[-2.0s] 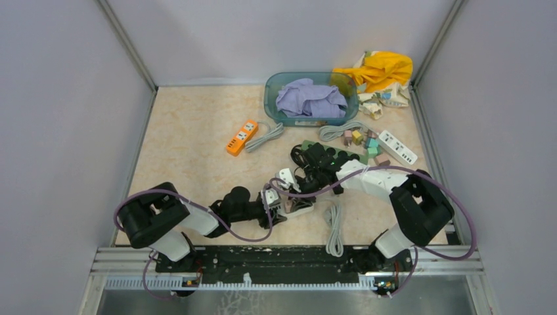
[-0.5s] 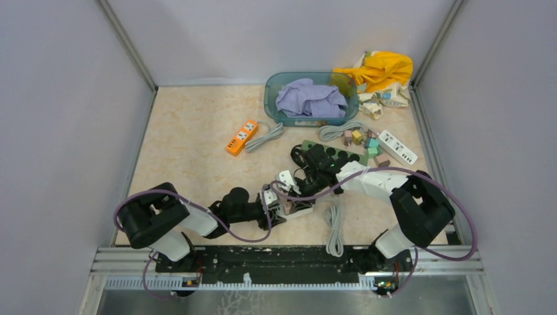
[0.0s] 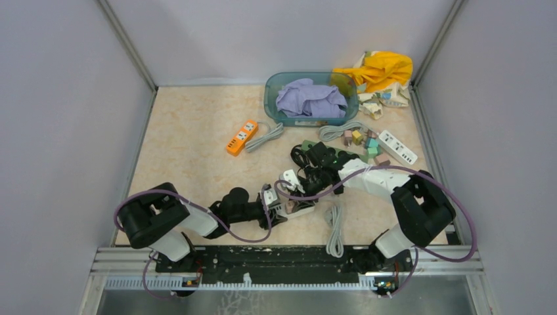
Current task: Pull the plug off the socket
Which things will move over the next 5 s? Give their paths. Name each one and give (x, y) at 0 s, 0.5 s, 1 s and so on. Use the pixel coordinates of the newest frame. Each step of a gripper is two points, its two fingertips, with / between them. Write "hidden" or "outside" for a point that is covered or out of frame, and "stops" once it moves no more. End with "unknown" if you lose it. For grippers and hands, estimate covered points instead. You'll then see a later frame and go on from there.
pink plug: (290, 206) (289, 205) (289, 204) (290, 200) (299, 188) (315, 169) hidden hidden (342, 177) stops
robot's left gripper: (283, 206)/(287, 218) (282, 208)/(286, 220) (282, 208)/(286, 219) (283, 207)/(287, 219) (283, 207)/(287, 219) (282, 207)/(287, 219) (282, 207)/(287, 219) (281, 207)/(286, 218) (281, 202)/(288, 218) (273, 179)/(285, 200) (273, 184)/(288, 198)
robot's right gripper: (292, 210)/(289, 204) (288, 209)/(287, 203) (292, 208)/(290, 202) (288, 202)/(287, 197) (295, 199)/(293, 193) (318, 168)/(319, 163) (326, 165)/(328, 161) (328, 166)/(333, 156) (326, 161)/(333, 147) (324, 151)/(333, 131) (325, 162)/(333, 143)

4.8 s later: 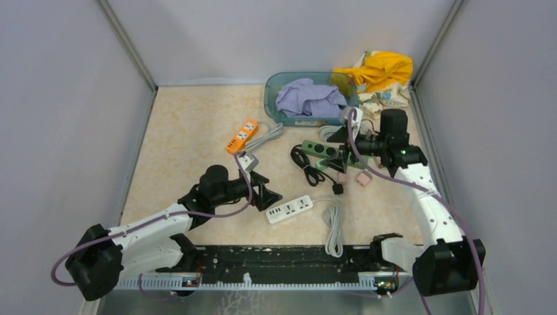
white power strip: (289, 209) (289, 209) (289, 209) (290, 207) (264, 200) (230, 186) (213, 180) stops
bundled grey cable: (334, 229) (334, 229) (334, 229) (334, 229) (317, 210) (278, 172) (247, 157) (241, 155) stops
robot's left gripper: (270, 181)/(282, 196) (285, 189)/(300, 206) (289, 198)/(300, 213) (291, 202)/(299, 213) (265, 189)/(275, 197) (222, 178)/(234, 177) (203, 177)/(215, 170) (198, 175)/(217, 161) (209, 162)/(229, 152) (222, 143)/(240, 149) (219, 135)/(237, 145)
robot's right gripper: (320, 161)/(327, 140) (331, 155)/(341, 137) (331, 155)/(341, 138) (331, 156)/(341, 139) (332, 156)/(342, 139) (332, 155)/(342, 138) (332, 155)/(342, 138) (333, 155)/(342, 138) (333, 155)/(343, 138) (337, 154)/(349, 134) (346, 127)/(364, 109)

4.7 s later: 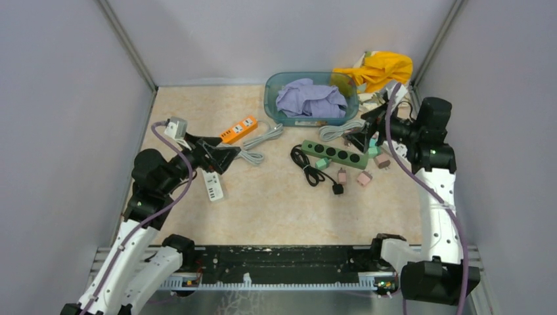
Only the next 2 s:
robot's right gripper: (344, 134)/(361, 116) (347, 120)/(367, 105) (349, 114)/(369, 102) stops

